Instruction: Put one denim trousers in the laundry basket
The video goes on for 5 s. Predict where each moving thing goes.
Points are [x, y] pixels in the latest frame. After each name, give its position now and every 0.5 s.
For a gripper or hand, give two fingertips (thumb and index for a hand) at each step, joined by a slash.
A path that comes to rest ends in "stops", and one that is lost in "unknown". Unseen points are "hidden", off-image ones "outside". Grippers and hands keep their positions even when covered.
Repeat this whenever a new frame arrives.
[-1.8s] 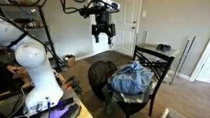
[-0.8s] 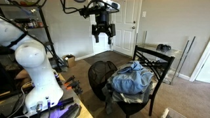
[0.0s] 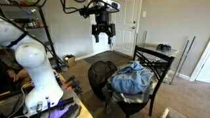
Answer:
human hand on the right: [16, 76]/[14, 81] [20, 75]/[18, 78] [19, 76]/[17, 80] [17, 77]/[16, 82] [18, 77]/[16, 83] [18, 77]/[16, 83] [18, 77]/[17, 82] [20, 77]/[19, 81] stops
gripper: [110, 44]/[98, 43] [118, 44]/[107, 44] [123, 51]/[113, 49] [124, 51]/[114, 49] [124, 51]/[114, 49] [129, 52]/[120, 50] [133, 55]/[124, 53] [132, 57]/[124, 55] [131, 59]/[122, 56] [131, 60]/[123, 57] [131, 68]/[124, 64]

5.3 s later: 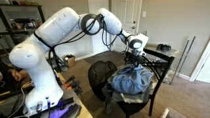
blue denim trousers: [132, 79] [132, 79] [132, 79] [132, 80] [132, 80] [132, 80] [132, 79] [133, 77] [136, 71] [134, 68] [130, 66]
gripper: [133, 69]/[126, 65] [137, 71]/[130, 67] [139, 72]/[131, 69] [141, 73]/[132, 70] [137, 74]/[129, 71] [134, 72]/[131, 70] [132, 70]/[131, 69] [134, 65]/[133, 65] [136, 52]/[135, 51] [130, 44]/[129, 44] [120, 44]/[119, 44]

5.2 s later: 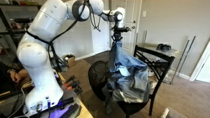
blue denim trousers: [128, 65] [124, 65] [122, 66] [119, 65] [115, 63] [111, 61] [111, 64] [111, 66] [110, 67] stops
gripper: [116, 45]/[116, 45] [111, 47]/[110, 47] [106, 47]/[105, 47] [104, 51]/[104, 51] [102, 45]/[102, 45] [101, 34]/[100, 35] [106, 40]/[106, 40] [107, 48]/[107, 48] [105, 50]/[104, 50] [103, 51]/[102, 51] [103, 51]/[103, 51]

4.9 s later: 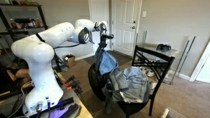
blue denim trousers: [110, 68] [110, 68] [110, 68] [110, 69] [109, 69] [109, 70] [109, 75] [110, 80] [110, 83] stops
gripper: [103, 51]/[103, 51] [103, 52]/[103, 52] [103, 52]/[103, 52] [103, 52]/[103, 52] [102, 51]/[101, 51] [100, 51]/[99, 51] [101, 50]/[98, 51] [102, 50]/[98, 51] [102, 52]/[97, 53] [107, 59]/[102, 58] [111, 64]/[105, 63]

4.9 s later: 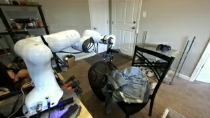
blue denim trousers: [110, 83] [110, 83] [110, 83] [110, 83] [110, 83] [110, 82] [110, 82] [109, 80] [105, 75] [104, 76] [103, 77]
gripper: [110, 63]/[105, 62] [111, 64]/[104, 63] [114, 64]/[108, 63] [119, 71]/[113, 70] [118, 73]/[112, 72] [115, 72]/[113, 71] [113, 70]/[113, 70] [112, 67]/[112, 67] [106, 59]/[106, 59] [101, 57]/[101, 57] [102, 56]/[102, 56]

